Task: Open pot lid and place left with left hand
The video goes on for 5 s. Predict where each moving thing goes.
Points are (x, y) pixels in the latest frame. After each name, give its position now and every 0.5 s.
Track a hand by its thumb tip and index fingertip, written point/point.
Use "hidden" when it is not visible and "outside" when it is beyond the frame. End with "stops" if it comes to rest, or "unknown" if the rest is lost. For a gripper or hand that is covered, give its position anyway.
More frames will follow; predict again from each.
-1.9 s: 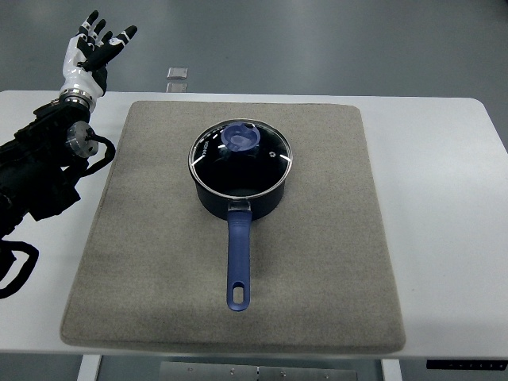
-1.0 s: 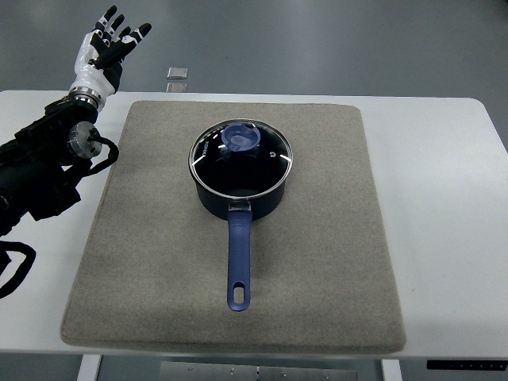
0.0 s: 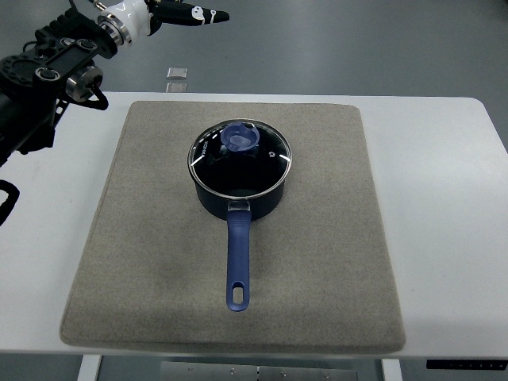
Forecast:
white and black robot hand: (228, 16)/(222, 0) (240, 61)/(282, 10) (234, 93)/(299, 33) (217, 114)/(284, 67) (200, 134)/(269, 101) (186, 146)/(253, 118) (185, 153)/(254, 129) (192, 154)/(263, 134) (200, 152)/(271, 133) (202, 153)/(272, 135) (204, 155)/(274, 137)

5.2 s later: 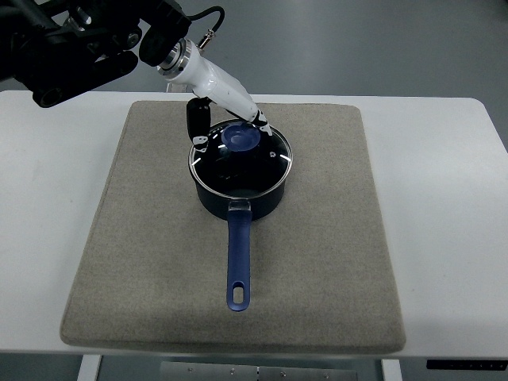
glass lid with blue knob: (240, 158) (240, 158) (240, 158) (240, 158) (240, 158) (238, 159) (236, 160) (237, 159) (235, 154) (233, 140) (223, 114)
white and black robot hand: (203, 156)/(273, 139) (203, 159)/(271, 143) (206, 157)/(274, 140) (208, 156)/(275, 140) (209, 156)/(277, 139) (213, 154)/(266, 142) (218, 154)/(260, 145) (222, 154)/(262, 145) (224, 150)/(262, 141) (224, 136)/(258, 129) (215, 112)/(244, 105)

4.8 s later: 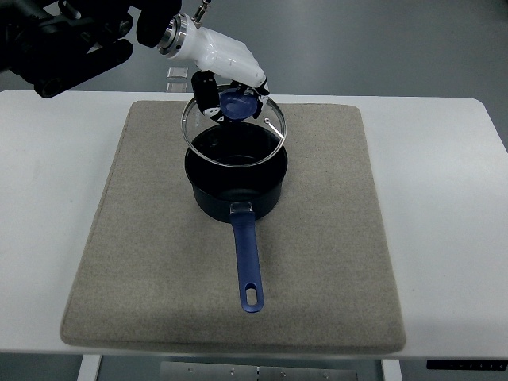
glass lid with blue knob: (233, 125) (208, 98) (146, 80) (120, 120) (130, 136) (140, 152) (144, 163) (146, 171) (148, 175) stops
white and black robot hand: (223, 121)/(256, 117) (204, 99)/(229, 89) (140, 79)/(165, 66) (114, 119)/(137, 107) (124, 136)/(146, 123) (134, 153)/(155, 140) (138, 163)/(159, 150) (140, 171)/(161, 158) (141, 175)/(166, 160) (141, 177)/(172, 158) (141, 179)/(177, 155)

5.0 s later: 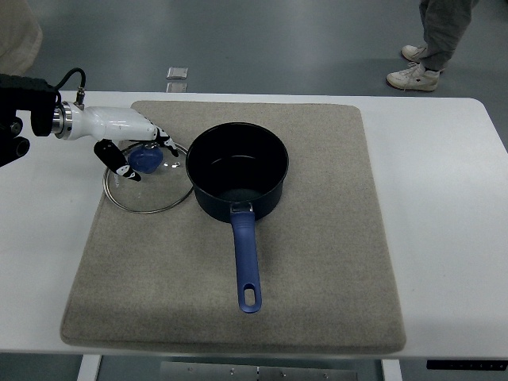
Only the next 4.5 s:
white and black robot hand: (141, 179)/(177, 156) (141, 152)/(183, 120) (156, 83)/(182, 35) (158, 20)/(145, 0) (118, 0)/(83, 0) (109, 4)/(74, 0) (110, 21)/(77, 0) (113, 28)/(81, 3) (130, 45)/(99, 15) (147, 61)/(117, 29)

